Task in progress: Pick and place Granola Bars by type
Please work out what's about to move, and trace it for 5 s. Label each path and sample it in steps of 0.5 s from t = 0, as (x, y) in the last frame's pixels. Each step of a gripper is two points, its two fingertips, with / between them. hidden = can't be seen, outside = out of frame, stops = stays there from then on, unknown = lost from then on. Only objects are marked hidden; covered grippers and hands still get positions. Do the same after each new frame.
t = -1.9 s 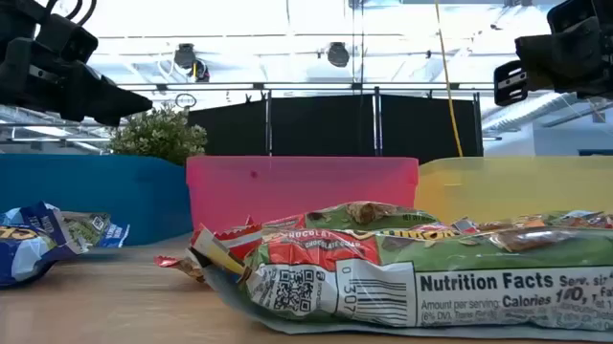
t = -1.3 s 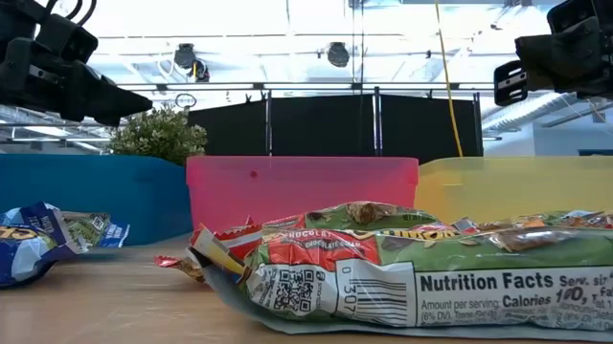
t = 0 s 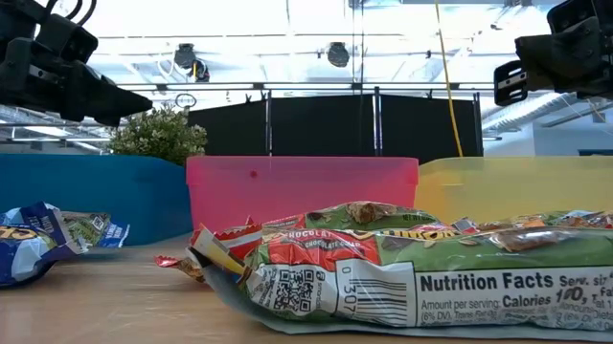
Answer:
robot's left gripper: (151, 104)/(146, 102) (151, 104)/(146, 102) (151, 104)/(146, 102) (151, 104)/(146, 102) (154, 82)/(150, 79) (161, 91)/(160, 89) (159, 55)/(158, 53) (157, 51)/(154, 48) (153, 55)/(148, 53) (153, 57)/(148, 55) (152, 60)/(148, 58)
robot's right gripper: (519, 63)/(519, 63) (519, 63)/(519, 63) (519, 63)/(519, 63) (519, 63)/(519, 63) (520, 45)/(520, 45) (483, 28)/(483, 28) outside outside (585, 6)/(557, 38) outside outside

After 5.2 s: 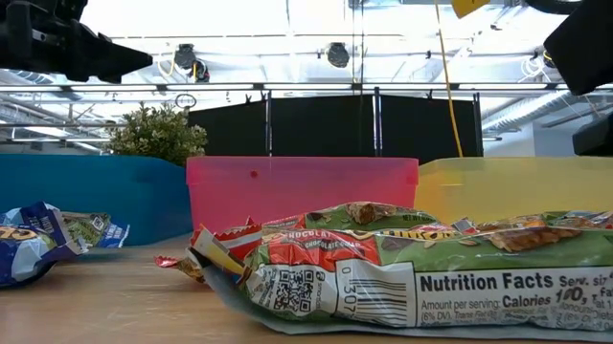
light blue granola bar: hidden hidden (512, 46) (351, 69) (194, 84) (127, 84) hidden hidden hidden hidden hidden
robot's left gripper: (153, 60)/(149, 58) (154, 52)/(150, 50) (154, 50)/(150, 48) (154, 47)/(150, 45) (161, 53)/(159, 50) (161, 54)/(160, 52) (161, 52)/(160, 50) (161, 52)/(160, 50) (161, 52)/(160, 51) (161, 55)/(160, 54) (161, 60)/(160, 59)
robot's right gripper: outside outside outside (261, 40)/(261, 44) (174, 98)/(175, 99) (104, 86)/(106, 87) (104, 152)/(107, 152) (127, 141)/(137, 141) (285, 5)/(283, 20) (530, 10)/(488, 39) (591, 119)/(542, 128)

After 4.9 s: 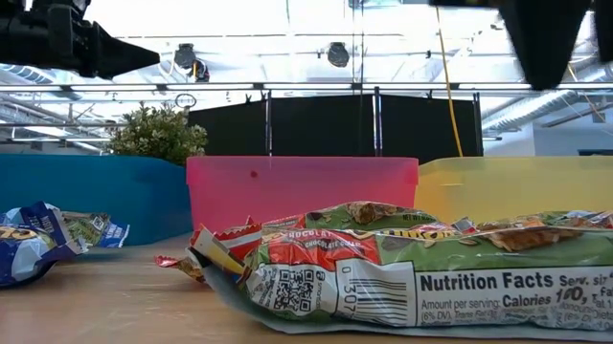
light blue granola bar: (573, 229) (573, 231) (543, 195) (492, 133) (442, 72) (325, 62) (165, 86) (130, 125) (122, 156) (119, 161) hidden
green and red granola bar: (356, 235) (356, 235) (354, 235) (349, 235) (345, 235) stops
robot's left gripper: (161, 60)/(160, 58) (161, 58)/(159, 57) (161, 60)/(159, 59) (161, 61)/(159, 60) (160, 66)/(159, 65) (160, 73)/(158, 72) (159, 83)/(160, 83) (160, 76)/(161, 76) stops
robot's right gripper: (591, 85)/(538, 102) outside/(592, 196) outside outside/(611, 202) (440, 111)/(438, 114) (242, 21)/(242, 24) (143, 73)/(143, 74) (120, 118)/(121, 118) (115, 148)/(116, 148) (112, 153)/(117, 155) (134, 113)/(139, 117)

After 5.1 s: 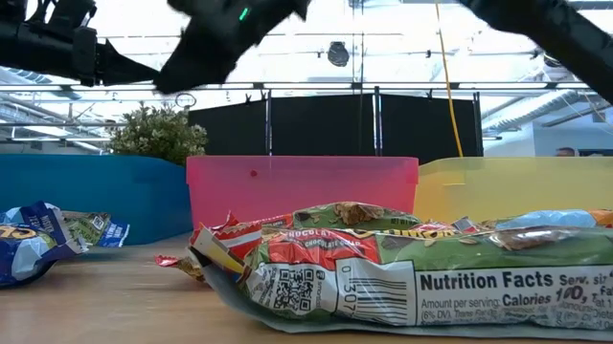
light blue granola bar: (551, 229) (551, 229) (551, 229) (551, 229) (571, 232) (465, 187) (329, 132) (190, 80) (139, 115) (119, 155) hidden
green and red granola bar: (343, 235) (343, 235) (343, 235) (343, 235) (343, 235) (321, 235) (294, 236) (268, 236) stops
robot's right gripper: (154, 85)/(157, 90) (314, 42)/(314, 43) (463, 136)/(458, 138) outside/(553, 209) outside/(587, 277) outside/(603, 261) (353, 40)/(352, 45) (176, 90)/(176, 92) (106, 111)/(107, 112) (116, 171)/(117, 171) (114, 170)/(121, 173)

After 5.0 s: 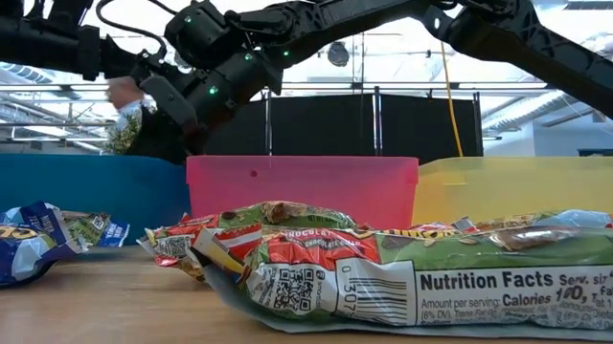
light blue granola bar: (567, 229) (567, 229) (567, 229) (567, 229) (567, 229) (574, 231) (580, 233) (577, 233) (559, 233) (484, 54) (254, 67)
robot's right gripper: (114, 170)/(121, 173) (277, 73)/(275, 75) (407, 28)/(400, 39) (562, 190)/(515, 181) (605, 225)/(547, 204) outside/(563, 242) outside outside outside (455, 74)/(450, 83) (228, 93)/(228, 95)

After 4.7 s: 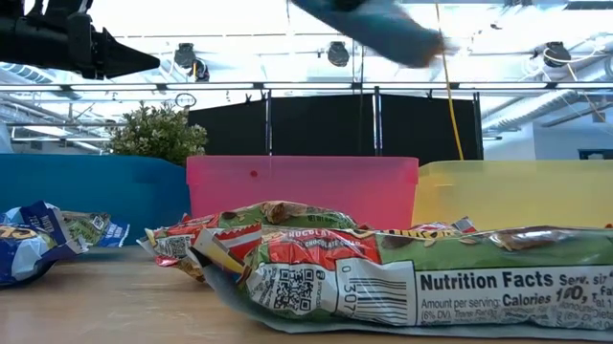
light blue granola bar: (366, 16) (179, 101) (154, 124) (129, 146) hidden hidden hidden hidden hidden hidden hidden
robot's left gripper: (161, 66)/(162, 65) (159, 72)/(160, 72) (158, 68)/(160, 68) (158, 70)/(160, 70) (158, 71)/(160, 71) (158, 72)/(160, 72) (158, 72)/(160, 72) (158, 72)/(160, 72) (169, 47)/(168, 44) outside (120, 19)/(114, 9)
robot's right gripper: (336, 31)/(336, 38) (161, 100)/(163, 103) (110, 59)/(112, 61) (112, 147)/(114, 148) (106, 155)/(115, 159) (194, 57)/(194, 65) outside (418, 43)/(418, 43) (424, 57)/(424, 57) (426, 66)/(426, 66) (445, 62)/(445, 63)

